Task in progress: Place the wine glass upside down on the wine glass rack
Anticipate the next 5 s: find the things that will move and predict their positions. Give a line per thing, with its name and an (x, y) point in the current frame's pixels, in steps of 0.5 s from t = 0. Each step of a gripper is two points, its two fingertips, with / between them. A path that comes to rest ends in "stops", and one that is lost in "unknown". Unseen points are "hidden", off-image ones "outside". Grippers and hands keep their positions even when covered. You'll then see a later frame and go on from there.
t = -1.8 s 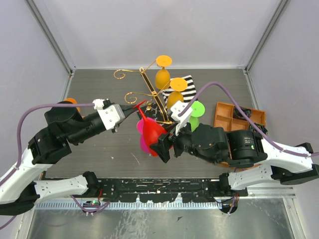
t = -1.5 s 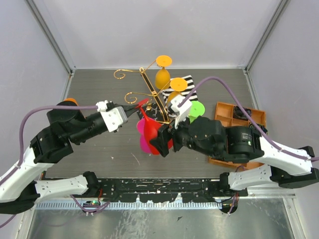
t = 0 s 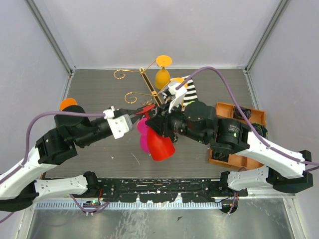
red wine glass: (158, 137) (161, 129) (164, 120) (165, 114) (166, 113) (161, 111) (157, 109) (156, 108) (149, 105) (150, 102) (155, 103)
robot's left gripper: (143, 110)/(144, 113) (131, 101)/(138, 114) (133, 106)/(140, 118) (143, 106)/(150, 117) (130, 100)/(135, 109) (140, 101)/(142, 106) (148, 106)/(148, 107) (148, 107)/(148, 107) (141, 106)/(141, 106) (141, 104)/(141, 104) (148, 105)/(148, 105)
robot's right gripper: (147, 121)/(149, 119) (158, 111)/(160, 110) (162, 107)/(164, 105) (164, 101)/(166, 99) (161, 111)/(163, 109) (155, 110)/(157, 107) (152, 110)/(154, 107) (152, 112)/(157, 104) (164, 118)/(175, 103) (167, 119)/(173, 107) (165, 117)/(168, 108)

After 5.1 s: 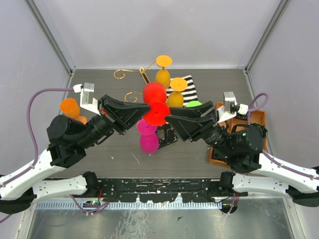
red wine glass: (156, 104) (162, 101) (168, 98) (174, 95) (174, 96) (171, 98) (168, 99) (166, 101) (165, 101) stops
robot's left gripper: (150, 106)/(150, 106) (150, 106)/(150, 106) (148, 102)/(151, 112) (133, 99)/(145, 122) (147, 101)/(156, 126) (160, 95)/(169, 118) (164, 92)/(172, 111) (167, 92)/(174, 110) (169, 93)/(174, 106) (170, 96)/(172, 101) (171, 99)/(171, 99)
robot's right gripper: (165, 115)/(167, 108) (162, 112)/(162, 111) (163, 110)/(163, 110) (182, 98)/(182, 98) (185, 95)/(184, 95) (182, 96)/(182, 96) (178, 98)/(178, 98) (178, 99)/(178, 99) stops

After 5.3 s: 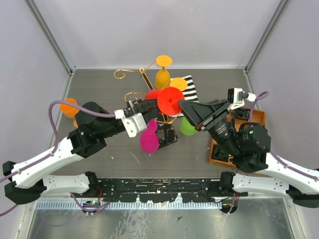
red wine glass: (163, 102) (150, 99) (128, 104) (115, 114) (113, 114) (109, 105) (112, 100) (116, 99) (122, 97) (125, 96) (128, 94)
robot's left gripper: (171, 99)/(171, 99) (159, 94)/(159, 94) (131, 90)/(131, 90) (116, 99)/(116, 99) (116, 100)/(116, 100) (115, 95)/(115, 95) (110, 87)/(110, 87) (116, 86)/(116, 86) (120, 86)/(120, 86) (125, 86)/(125, 86) (126, 83)/(126, 83)
robot's right gripper: (178, 100)/(176, 100) (185, 102)/(183, 103) (170, 111)/(176, 109) (155, 116)/(167, 111) (156, 108)/(170, 103) (157, 111)/(170, 105) (155, 108)/(168, 102) (156, 103)/(164, 100) stops

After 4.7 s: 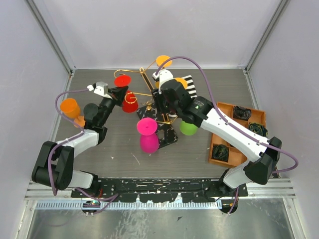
red wine glass: (128, 96) (129, 93) (129, 90) (127, 89) (123, 88) (120, 88) (121, 91) (123, 92) (122, 89) stops
robot's left gripper: (125, 85)/(125, 85) (126, 81)/(126, 81) (126, 78)/(126, 78) (125, 78)/(125, 78) (121, 76)/(121, 76) (117, 77)/(117, 77) (119, 80)/(119, 80) (120, 81)/(122, 81) (115, 80)/(125, 82) (105, 90)/(118, 92) (94, 103)/(108, 100)
robot's right gripper: (156, 104)/(163, 101) (156, 104)/(162, 101) (156, 104)/(161, 102) (156, 103)/(161, 101) (156, 103)/(161, 101) (156, 102)/(160, 100) (156, 102)/(160, 101) (156, 102)/(161, 100) (156, 102)/(161, 100) (156, 103)/(163, 100) (153, 99)/(164, 94)

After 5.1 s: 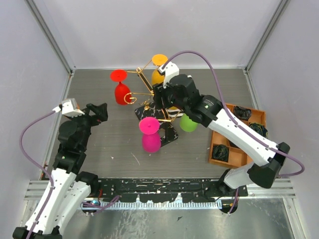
robot's left gripper: (90, 107)/(105, 103) (76, 125)/(93, 116) (80, 140)/(96, 129) (80, 138)/(95, 129) (73, 133)/(90, 125) (77, 130)/(94, 124) (72, 135)/(88, 127) (70, 137)/(85, 128) (70, 134)/(85, 125) (65, 135)/(77, 122) (59, 117)/(74, 104)
robot's right gripper: (155, 98)/(166, 93) (166, 104)/(179, 98) (166, 111)/(179, 105) (164, 113)/(175, 107) (160, 112)/(171, 105) stops

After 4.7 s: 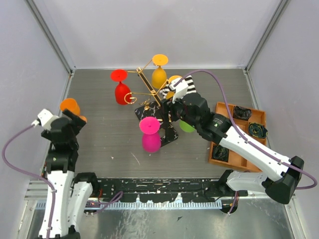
orange wine glass: (73, 112) (73, 112) (73, 112) (73, 112) (73, 112) (73, 113) (75, 113) (77, 114) stops
robot's left gripper: (63, 130)/(76, 116) (57, 117)/(73, 104) (53, 112)/(67, 99) (56, 109)/(69, 97) (58, 108)/(71, 96) (62, 114)/(75, 102) (66, 114)/(78, 103) (69, 116)/(81, 104) (69, 118)/(82, 107) stops

